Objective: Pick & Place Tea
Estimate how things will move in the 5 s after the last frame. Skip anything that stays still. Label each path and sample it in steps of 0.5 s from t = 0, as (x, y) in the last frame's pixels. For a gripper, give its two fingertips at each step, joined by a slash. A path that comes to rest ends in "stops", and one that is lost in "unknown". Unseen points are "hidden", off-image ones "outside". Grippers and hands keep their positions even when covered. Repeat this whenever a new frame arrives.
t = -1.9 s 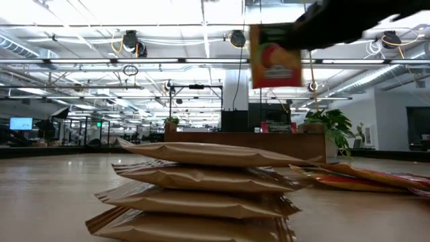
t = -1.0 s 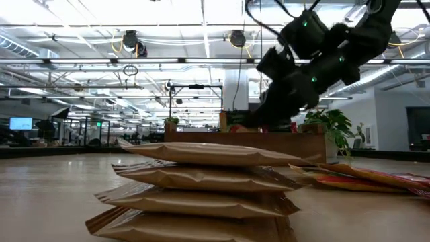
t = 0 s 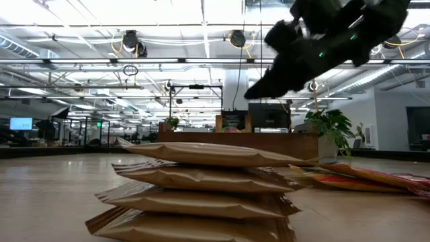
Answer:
tan vanilla cinnamon apple tea packet: (218, 155) (218, 155) (218, 155) (211, 160) (204, 165) (192, 168) (173, 167) (195, 169) (228, 172) (234, 175) (234, 175)
tan tea packet: (207, 177) (207, 177) (207, 177) (194, 176) (180, 175) (149, 176) (91, 180) (73, 180) (66, 179) stops
tan tea packet: (198, 200) (198, 200) (198, 200) (179, 199) (160, 197) (130, 199) (80, 207) (69, 206) stops
tan tea packet: (193, 227) (193, 227) (193, 227) (176, 227) (158, 227) (128, 229) (77, 232) (67, 231) stops
robot's left gripper: outside (174, 40)/(173, 36) (188, 83)/(189, 72) (181, 133)/(190, 103) (187, 158)/(199, 130) (189, 149)/(189, 148) (200, 138)/(200, 137) (221, 92)/(221, 92) (236, 64)/(236, 64) (212, 99)/(216, 94) (206, 150)/(224, 141)
robot's right gripper: (247, 85)/(245, 88) (320, 45)/(313, 48) (273, 63)/(270, 64) (236, 147)/(234, 146) (232, 176)/(231, 176) (220, 181)/(219, 180) (216, 160)/(215, 160) (251, 47)/(236, 57) (248, 66)/(225, 86) (342, 29)/(281, 47) (260, 183)/(258, 181)

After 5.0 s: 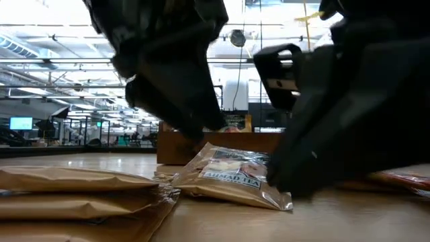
tan vanilla cinnamon apple tea packet: (234, 175) (231, 168) (228, 161) (220, 89) (219, 29) (232, 49) (238, 56) (239, 58) (240, 59) (224, 73) (207, 87)
robot's left gripper: (206, 150)/(224, 141) (210, 172)/(225, 168) (219, 156)/(219, 156) (219, 20)/(219, 20) (220, 2)/(220, 1) (232, 22)/(232, 22) (238, 29)/(238, 29) (240, 33)/(240, 33) (241, 34)/(241, 34) (235, 29)/(241, 17) outside
robot's right gripper: (260, 183)/(258, 181) (250, 200)/(250, 200) (256, 192)/(256, 192) (287, 7)/(286, 7) outside outside/(234, 26) (247, 2)/(234, 26) (239, 21)/(238, 23) (241, 30)/(241, 31) (246, 40)/(246, 40) (228, 61)/(228, 61)

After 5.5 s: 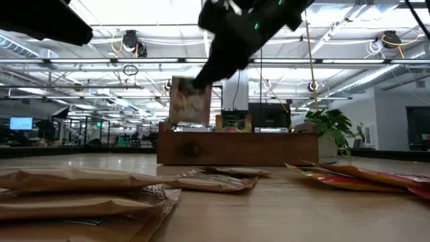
tan vanilla cinnamon apple tea packet: (191, 101) (192, 119) (193, 137) stops
robot's left gripper: (93, 40)/(93, 39) (92, 42)/(87, 40) (92, 42)/(87, 40) (91, 45)/(86, 43) (133, 91)/(129, 90) (347, 25)/(351, 17) (426, 83)/outside (420, 123)/outside (402, 137)/outside (385, 169)/(427, 152) (409, 179)/outside
robot's right gripper: (193, 88)/(193, 88) (191, 108)/(191, 108) (193, 118)/(193, 119) (226, 81)/(224, 84) (389, 43)/(365, 52) outside outside outside outside outside outside

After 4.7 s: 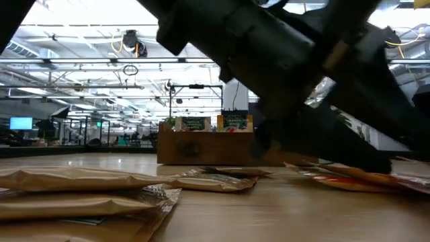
red strawberry tea packet: (417, 182) (422, 179) (421, 127) (419, 72) (403, 79) (395, 88) (387, 93) (363, 98) (296, 84) (277, 114) (286, 106)
red strawberry tea packet: (425, 190) (425, 190) (414, 191) (403, 192) stops
yellow mango tea packet: (347, 181) (341, 180) (337, 180) (333, 179) stops
robot's left gripper: (399, 178)/outside (427, 167)/outside outside outside (389, 68)/(389, 68) (385, 71)/(385, 71) (373, 81)/(380, 78) (286, 124)/(296, 123) (236, 108)/(236, 109) (251, 106)/(251, 106) (264, 109)/(265, 110)
robot's right gripper: outside outside outside outside outside/(415, 48) (410, 65)/(392, 74) (398, 85)/(398, 85) (364, 78)/(364, 78) (294, 79)/(294, 79) (286, 115)/(286, 115) (300, 105)/(300, 105)

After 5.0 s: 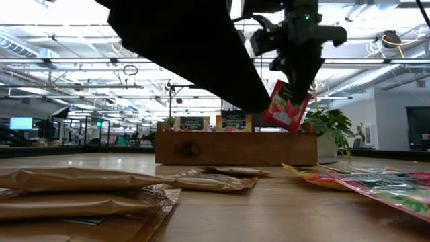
red strawberry tea packet: (286, 106) (283, 119) (280, 129) (277, 139) (275, 145) (275, 145) (275, 145) (275, 145) hidden hidden hidden
red strawberry tea packet: (402, 192) (402, 192) (402, 192) (402, 192) (402, 192) (402, 192) (402, 192) (401, 193) (397, 196) (396, 199) (397, 203)
yellow mango tea packet: (333, 179) (333, 179) (333, 179) (333, 179) (333, 179) (333, 179) (333, 179) (332, 179) (327, 180) (324, 180) (323, 181)
robot's left gripper: (266, 109)/(267, 110) (268, 107)/(269, 109) (266, 109)/(266, 110) (267, 111)/(267, 111) (292, 94)/(294, 94) (359, 83)/(362, 80) (358, 105)/(387, 86) (348, 142)/(384, 125) (333, 153)/(367, 139) (323, 159)/(354, 149) (323, 161)/(355, 150)
robot's right gripper: (301, 104)/(301, 104) (300, 113)/(300, 113) (297, 115)/(293, 116) (283, 81)/(279, 81) (354, 28)/(353, 29) (419, 99)/(418, 99) outside outside outside (419, 157)/(419, 157) outside

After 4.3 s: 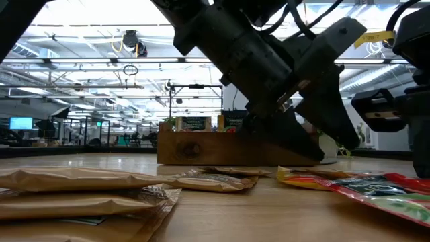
red strawberry tea packet: (395, 198) (397, 202) (398, 205) stops
yellow tea packet: (370, 175) (371, 175) (372, 174) (369, 174) (360, 173) (355, 173) (353, 173) (340, 171) (338, 171) (334, 169) (343, 168)
robot's left gripper: (324, 159)/(356, 148) (323, 160)/(354, 149) (323, 160)/(354, 149) (312, 166)/(341, 158) (311, 167)/(340, 159) (319, 164)/(346, 156) (333, 159)/(335, 158) (322, 152)/(337, 147) (291, 162)/(316, 155) (300, 175)/(327, 169) (299, 184)/(326, 179)
robot's right gripper: (424, 193)/(424, 193) outside outside outside (415, 186)/(415, 186) (409, 190)/(409, 190) (409, 191)/(409, 191) (427, 183)/(427, 183) (388, 157)/(388, 157) (371, 189)/(371, 189) outside

